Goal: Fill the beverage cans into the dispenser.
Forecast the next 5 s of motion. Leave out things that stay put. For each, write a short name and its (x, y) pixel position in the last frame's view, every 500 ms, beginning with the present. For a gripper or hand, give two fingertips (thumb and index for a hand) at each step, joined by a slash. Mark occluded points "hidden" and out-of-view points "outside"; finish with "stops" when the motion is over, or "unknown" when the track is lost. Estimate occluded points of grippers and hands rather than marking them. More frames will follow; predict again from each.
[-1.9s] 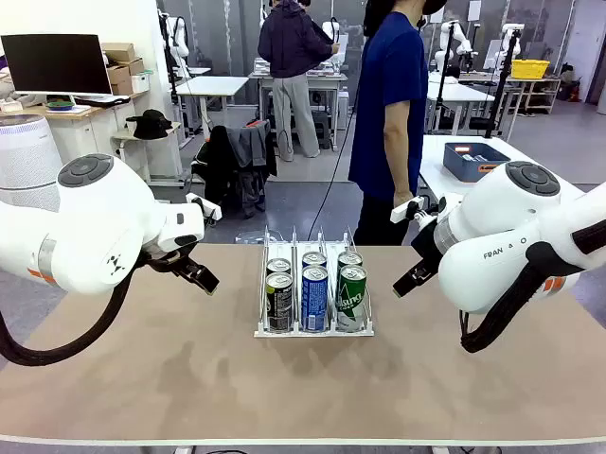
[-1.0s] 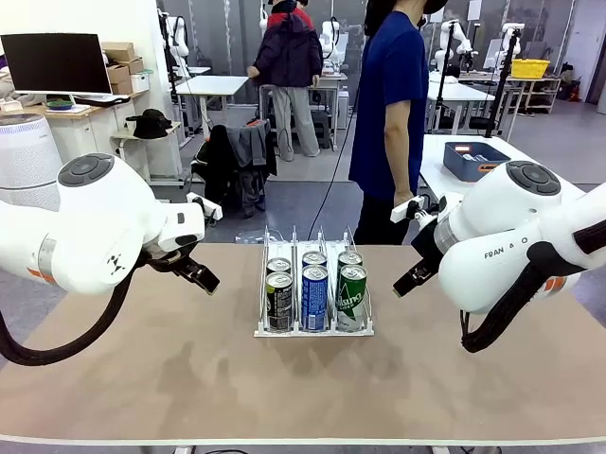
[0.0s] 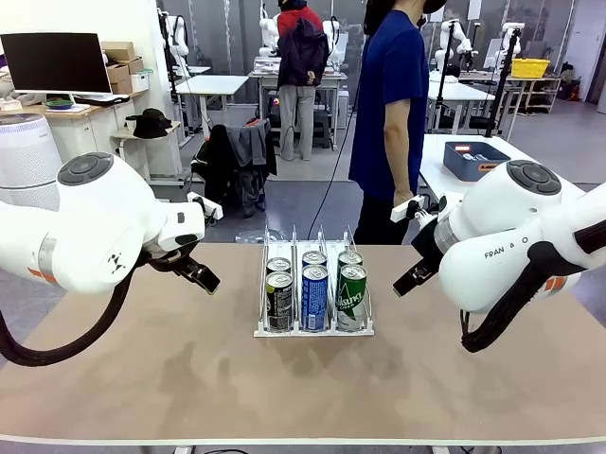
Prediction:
robot's left gripper: (213, 292)/(183, 273) (214, 271)/(193, 258) (182, 225)/(176, 211) (159, 192)/(154, 176) (163, 196)/(158, 179) (160, 154)/(147, 136) (141, 104)/(124, 81) (145, 87)/(126, 62) stops
robot's right gripper: (427, 273)/(398, 292) (410, 254)/(386, 269) (427, 213)/(417, 220) (440, 165)/(432, 175) (440, 171)/(432, 180) (448, 132)/(437, 143) (453, 91)/(439, 102) (463, 61)/(445, 71) (462, 64)/(445, 74) (467, 44)/(449, 53) (466, 46)/(445, 49)

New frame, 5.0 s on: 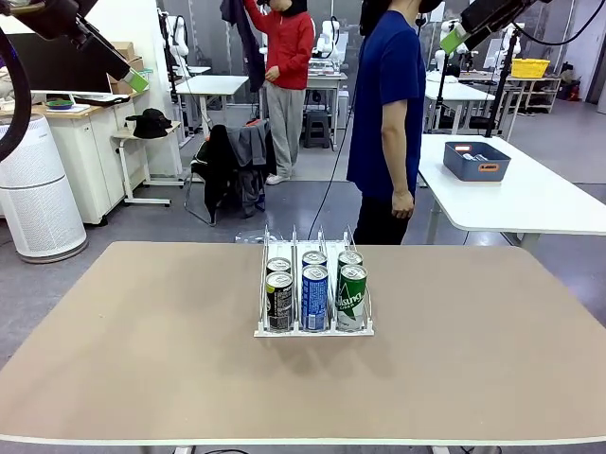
gray-blue plastic basket: (476, 162) (476, 162) (476, 162) (476, 162) (476, 162) (476, 162) (476, 162) (476, 162) (476, 160) (476, 151) (476, 125)
hand on the left: (412, 213)/(406, 218) (412, 213)/(406, 218) (412, 213)/(407, 218) (413, 213)/(407, 218) (413, 213)/(407, 218) (413, 213)/(407, 218) (412, 213)/(406, 218) (415, 206)/(409, 212) (435, 177)/(427, 184) (469, 156)/(463, 168) (483, 125)/(476, 140)
hand on the right: outside outside outside outside outside outside outside outside outside (447, 127)/(453, 131) (450, 105)/(454, 109)
robot's left gripper: (142, 88)/(123, 64) (142, 88)/(123, 64) (143, 87)/(124, 63) (152, 69)/(130, 50) (152, 46)/(133, 30) (153, 47)/(134, 31) (153, 47)/(134, 31) (153, 47)/(134, 31) (155, 36)/(137, 25) stops
robot's right gripper: (466, 46)/(445, 49) (476, 33)/(450, 36) stops

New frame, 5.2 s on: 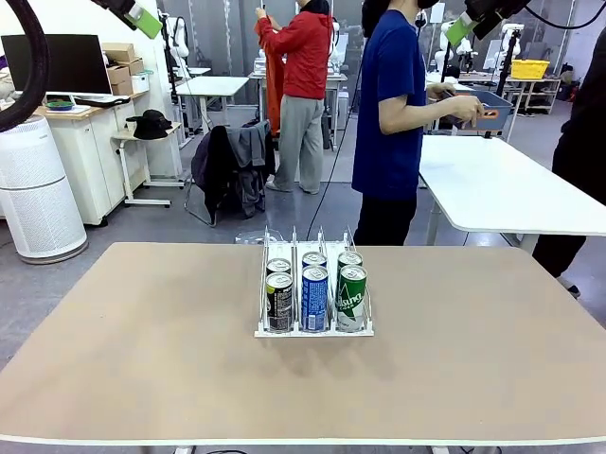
blue beverage can: hidden hidden hidden hidden (312, 155) (310, 154) (307, 153) (296, 152) (288, 158) (271, 138) (252, 111)
gray-blue plastic basket: (477, 111) (463, 116) (416, 129) (370, 141) (332, 152) (314, 156) (311, 155) (302, 155) (296, 162) (300, 160) (308, 156)
hand on the left: (483, 110)/(474, 126) (446, 113)/(440, 128) (381, 124)/(375, 137) (333, 127)/(327, 140) (297, 124)/(294, 137) (290, 129)/(290, 139) (302, 138)/(306, 145) (292, 141)/(296, 147) (282, 147)/(287, 155) (270, 131)/(268, 138) (257, 109)/(247, 115)
hand on the right: (452, 91)/(454, 95) (463, 98)/(471, 95) (435, 113)/(451, 109) (400, 123)/(418, 124) (369, 131)/(385, 138) (355, 132)/(371, 145) (353, 129)/(370, 147) (344, 130)/(361, 149) (337, 135)/(354, 153) (341, 133)/(359, 149) (348, 130)/(367, 145)

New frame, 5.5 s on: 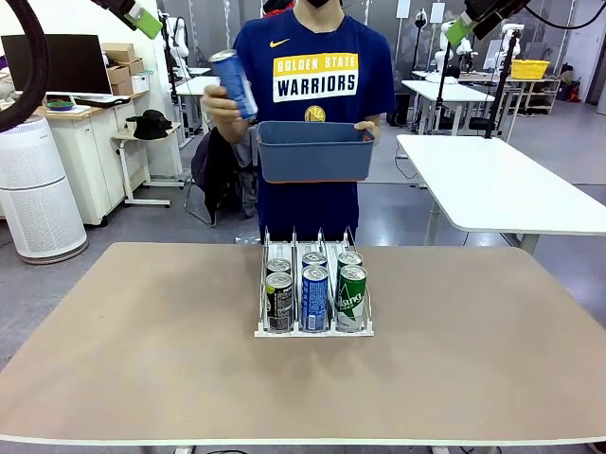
blue beverage can: (234, 84) (185, 104) (190, 110) (199, 110) (205, 113) (203, 114) (201, 113) (198, 114) (194, 114) (191, 112) (190, 108)
hand on the left: (244, 87)/(225, 92) (202, 99)/(173, 114) (206, 103)/(176, 120) (217, 103)/(187, 121) (223, 104)/(194, 124) (221, 106)/(192, 127) (220, 106)/(190, 126) (216, 105)/(186, 126) (211, 104)/(182, 126) (210, 103)/(180, 123) (208, 102)/(178, 121)
hand on the right: (355, 126)/(374, 140) (351, 129)/(367, 141) (353, 133)/(371, 146) (363, 129)/(384, 144) (368, 129)/(390, 143) (367, 130)/(389, 143) stops
robot's left gripper: (156, 33)/(140, 24) (156, 33)/(140, 24) (156, 33)/(140, 24) (156, 33)/(140, 24) (157, 38)/(141, 30) (156, 61)/(144, 54) (158, 81)/(150, 67) (172, 91)/(164, 74) (173, 89)/(165, 72) (178, 88)/(172, 73) (178, 97)/(173, 83)

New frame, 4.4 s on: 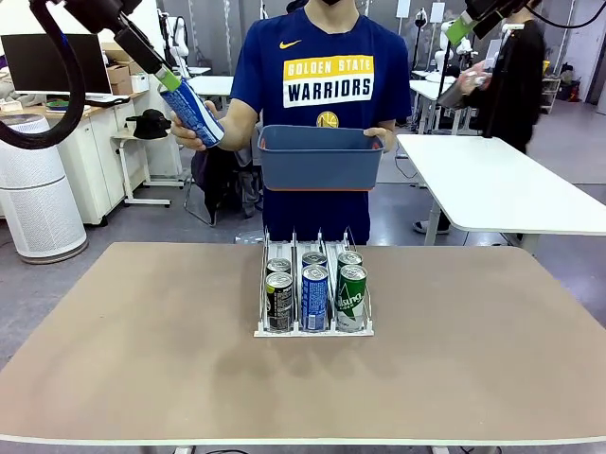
robot's left gripper: (176, 87)/(170, 71) (178, 96)/(173, 82) (179, 100)/(175, 88) (181, 104)/(177, 92) (186, 106)/(184, 100) stops

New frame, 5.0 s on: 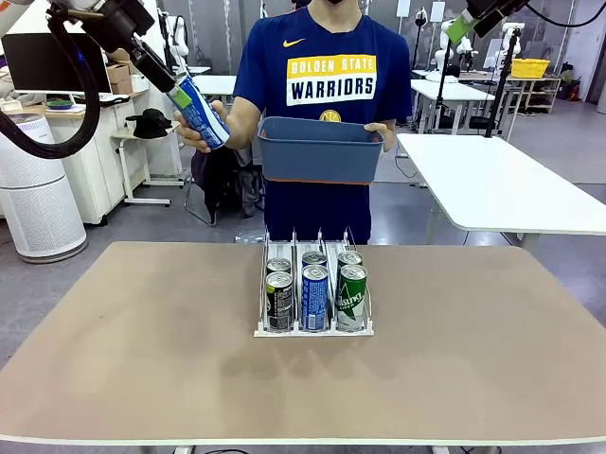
blue beverage can: (198, 112) (198, 112) (198, 112) (198, 112) (198, 112) (204, 124) (212, 145) (220, 166) (228, 187) (251, 212) (278, 237)
hand on the left: (216, 103)/(186, 124) (216, 93)/(163, 120) (205, 100)/(155, 129) (246, 162)/(252, 178) (265, 125)/(264, 157) (269, 117)/(267, 153) (269, 117)/(268, 153) (270, 117)/(269, 153) (271, 117)/(270, 153) outside outside
hand on the right: (365, 127)/(386, 143) (357, 126)/(379, 143) (355, 130)/(373, 140) (365, 124)/(383, 134) (370, 122)/(391, 140) stops
robot's left gripper: (188, 105)/(185, 97) (188, 105)/(185, 97) (188, 105)/(185, 97) (188, 105)/(185, 97) (188, 105)/(185, 97) (194, 116)/(190, 109) (209, 140)/(203, 131) (222, 184)/(219, 172) (222, 182)/(220, 173) (253, 201)/(244, 190) (288, 240)/(277, 226)

